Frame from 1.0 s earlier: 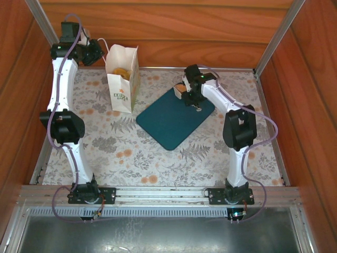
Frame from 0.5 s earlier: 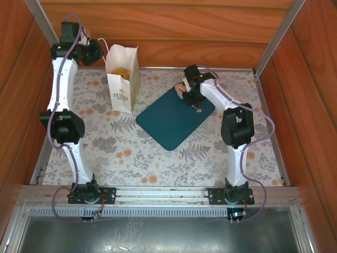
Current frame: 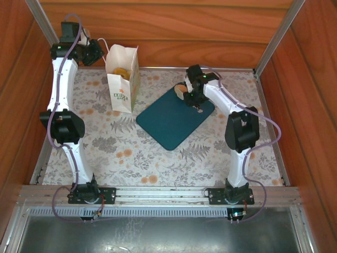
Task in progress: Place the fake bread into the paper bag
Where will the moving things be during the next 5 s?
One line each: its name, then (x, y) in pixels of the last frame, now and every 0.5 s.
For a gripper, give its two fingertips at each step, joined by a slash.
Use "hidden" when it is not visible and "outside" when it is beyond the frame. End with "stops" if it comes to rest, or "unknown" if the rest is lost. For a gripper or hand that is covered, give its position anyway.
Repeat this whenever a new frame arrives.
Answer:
fake bread roll: (182, 89) (167, 64) (141, 35) (123, 36) (117, 52) (126, 76) (130, 76) hidden hidden hidden hidden
tongs with white tips: (189, 98) (178, 80) (157, 59) (139, 59) (132, 69) (131, 75) (134, 63) (171, 90) (209, 116) (223, 130) (220, 132)
robot's left gripper: (104, 52)/(104, 52) (104, 52)/(104, 52) (104, 52)/(104, 52) (104, 52)/(104, 52) (103, 52)/(103, 52) (103, 52)/(103, 52) (102, 50)/(102, 49) (94, 50)/(108, 38) (80, 44)/(96, 31) (74, 89)/(91, 77) (72, 103)/(90, 93)
robot's right gripper: (188, 104)/(194, 103) (178, 88)/(184, 87) (157, 68)/(163, 66) (138, 68)/(144, 66) (132, 77)/(138, 75) (130, 83)/(140, 79) (134, 73)/(141, 70) (179, 73)/(186, 72) (221, 117)/(228, 119) (219, 133)/(226, 138) (211, 131)/(225, 142)

